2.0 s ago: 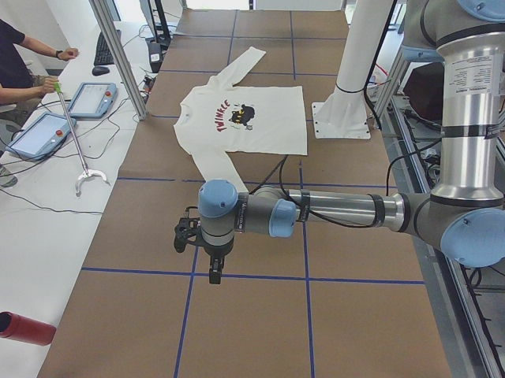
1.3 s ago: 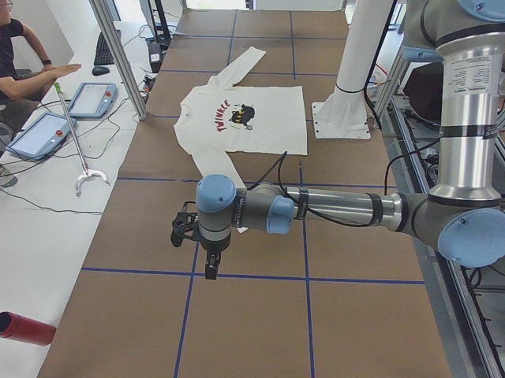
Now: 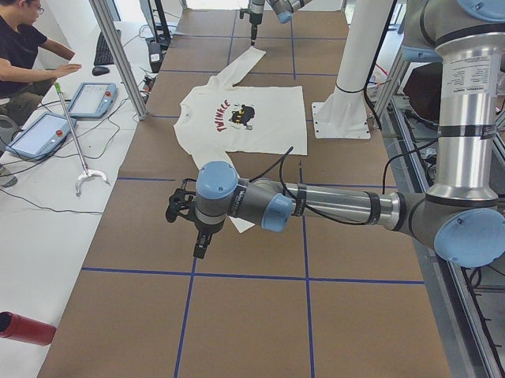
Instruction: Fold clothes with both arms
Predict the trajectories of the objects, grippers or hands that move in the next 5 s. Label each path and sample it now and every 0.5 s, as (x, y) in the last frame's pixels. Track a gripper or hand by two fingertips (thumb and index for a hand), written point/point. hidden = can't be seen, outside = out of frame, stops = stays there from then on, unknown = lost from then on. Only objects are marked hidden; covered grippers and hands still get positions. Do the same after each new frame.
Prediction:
human hand on the left: (72, 65)/(82, 66) (72, 65)/(82, 66) (72, 64)/(82, 66) (73, 62)/(81, 64) (74, 59)/(81, 62) (75, 58)/(81, 60) (76, 58)/(81, 60) (69, 66)/(74, 68) (56, 79)/(60, 83) (47, 90)/(50, 94) (47, 94)/(51, 98)
human hand on the right: (69, 57)/(76, 56) (63, 63)/(70, 63) (57, 69)/(64, 70) (66, 59)/(73, 59) (75, 49)/(82, 47) (82, 43)/(88, 40) (80, 47)/(87, 45) (71, 59)/(77, 57) (56, 75)/(61, 76) (46, 87)/(50, 90) (49, 85)/(53, 89)
robot's right gripper: (253, 46)/(253, 40) (258, 51)/(258, 44) (260, 53)/(259, 46) (260, 54)/(260, 47) (261, 54)/(261, 47) (260, 53)/(260, 49) (257, 49)/(257, 49) (249, 49)/(249, 49) (226, 56)/(226, 56) (209, 69)/(209, 69) (216, 108)/(216, 108)

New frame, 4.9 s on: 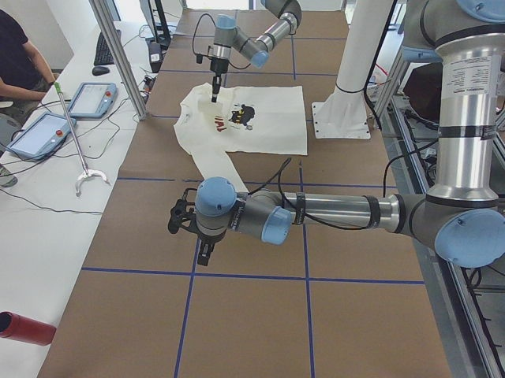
human hand on the left: (47, 94)/(51, 98) (45, 93)/(49, 97) (42, 93)/(47, 97) (40, 93)/(45, 97) (39, 94)/(44, 98) stops
robot's left gripper: (205, 257)/(214, 230) (205, 258)/(213, 230) (205, 258)/(213, 231) (204, 257)/(212, 229) (209, 253)/(213, 226) (238, 245)/(234, 221) (257, 230)/(250, 210) (257, 229)/(250, 210) (255, 234)/(249, 215) (254, 234)/(248, 216) (252, 232)/(249, 220)
robot's right gripper: (213, 102)/(213, 102) (223, 121)/(223, 121) (226, 129)/(225, 128) (228, 131)/(226, 126) (227, 111)/(228, 102) (224, 76)/(224, 66) (228, 56)/(227, 47) stops

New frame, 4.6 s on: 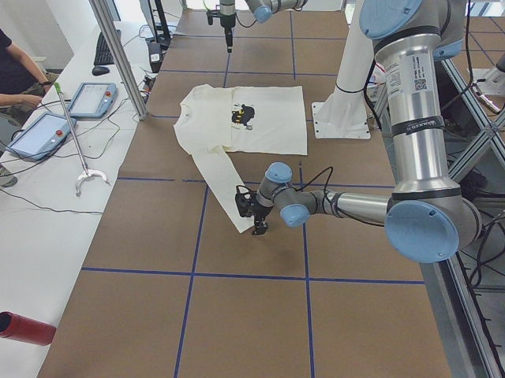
cream long-sleeved shirt with cat print: (236, 128) (236, 128) (236, 128) (236, 128) (236, 127) (236, 125) (237, 121) stops
human hand on the left: (37, 97)/(43, 101) (37, 97)/(43, 101) (37, 97)/(43, 101) (37, 97)/(43, 101) (37, 97)/(43, 101) (37, 97)/(43, 101) (38, 96)/(43, 100) (39, 94)/(44, 98) (16, 41)/(15, 38) (18, 22)/(13, 17) (48, 57)/(49, 58)
human hand on the right: (45, 87)/(49, 91) outside outside outside outside outside outside outside (4, 20)/(1, 15) (16, 25)/(14, 21) (55, 49)/(57, 49)
robot's left gripper: (254, 234)/(248, 217) (252, 231)/(249, 220) (251, 228)/(249, 220) (250, 222)/(250, 222) (240, 205)/(239, 205) (211, 150)/(211, 150) (204, 87)/(204, 86) (217, 68)/(216, 68) (219, 75)/(218, 75) (221, 81)/(220, 76) (225, 85)/(223, 71)
robot's right gripper: (230, 53)/(229, 44) (230, 52)/(229, 44) (230, 52)/(229, 44) (230, 52)/(229, 44) (234, 51)/(233, 42) (243, 47)/(243, 38) (245, 45)/(245, 36) (245, 45)/(245, 36) stops

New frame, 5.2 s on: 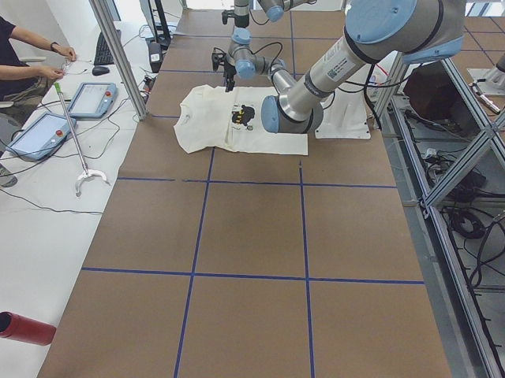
human hand on the right: (70, 58)/(75, 61) (69, 52)/(75, 51) (58, 39)/(63, 36) (25, 17)/(29, 13) (2, 10)/(6, 5) outside outside outside outside outside outside
robot's left gripper: (228, 93)/(226, 79) (244, 123)/(245, 108) (260, 129)/(262, 113) (261, 131)/(262, 115) (261, 131)/(262, 115) (261, 130)/(262, 115) (261, 131)/(262, 115) (266, 141)/(266, 125) (294, 151)/(289, 135) (309, 157)/(303, 143) (306, 158)/(301, 146)
robot's right gripper: (244, 52)/(244, 43) (257, 75)/(258, 66) (281, 88)/(282, 80) (295, 92)/(296, 83) (297, 92)/(298, 85) (298, 89)/(298, 88) stops

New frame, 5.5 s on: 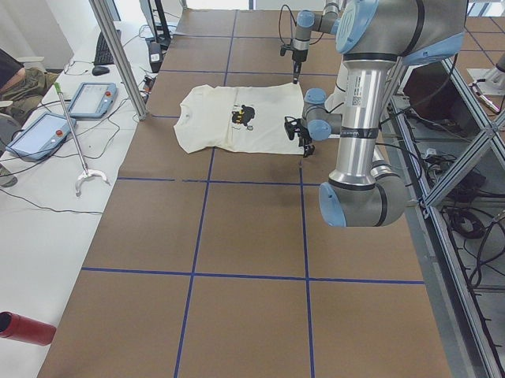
cream long-sleeved shirt with cat print: (241, 120) (241, 120) (241, 119) (241, 119) (243, 118) (248, 116) (258, 114) (261, 114) (255, 116) (248, 116) (243, 117)
robot's left gripper: (305, 157)/(301, 147) (305, 157)/(301, 149) (305, 155)/(303, 152) (304, 154)/(304, 152) (304, 147)/(304, 147) (309, 133)/(309, 132) (326, 120)/(325, 120) (324, 116)/(324, 116) (303, 122)/(303, 121) (276, 127)/(276, 126) (251, 126)/(251, 125)
robot's right gripper: (295, 84)/(295, 84) (295, 84)/(295, 84) (295, 84)/(295, 84) (295, 84)/(295, 84) (294, 82)/(294, 82) (301, 74)/(301, 74) (316, 65)/(316, 65) (306, 66)/(306, 66) (285, 62)/(285, 62) (270, 64)/(270, 64) (249, 65)/(249, 65)

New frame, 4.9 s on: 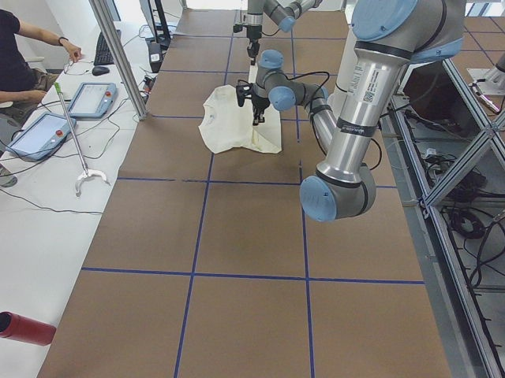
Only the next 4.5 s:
human hand on the left: (42, 92)/(47, 96) (41, 83)/(46, 87) (40, 75)/(46, 78) (31, 54)/(34, 56) (20, 30)/(19, 30) (9, 6)/(4, 4) (7, 3)/(2, 1) (33, 63)/(35, 66) (41, 88)/(47, 93) (39, 92)/(44, 96)
human hand on the right: (74, 60)/(80, 59) (63, 53)/(68, 52) (52, 47)/(57, 45) (38, 36)/(41, 34) (23, 25)/(22, 21) (9, 13)/(3, 9) (6, 10)/(1, 6) (37, 63)/(39, 62) (47, 85)/(52, 86) (44, 87)/(49, 91)
robot's left gripper: (254, 125)/(254, 124) (239, 129)/(239, 128) (224, 139)/(224, 138) (219, 140)/(219, 140) (214, 139)/(213, 139) (213, 142)/(213, 141) (209, 146)/(207, 136) (218, 132)/(214, 118) (222, 128)/(217, 113) (224, 128)/(219, 113)
robot's right gripper: (252, 65)/(252, 65) (234, 68)/(234, 68) (229, 73)/(229, 73) (226, 74)/(226, 74) (223, 77)/(223, 77) (222, 78)/(222, 78) (221, 79)/(225, 76) (242, 86)/(247, 81) (259, 91)/(262, 85) (261, 91)/(264, 86)

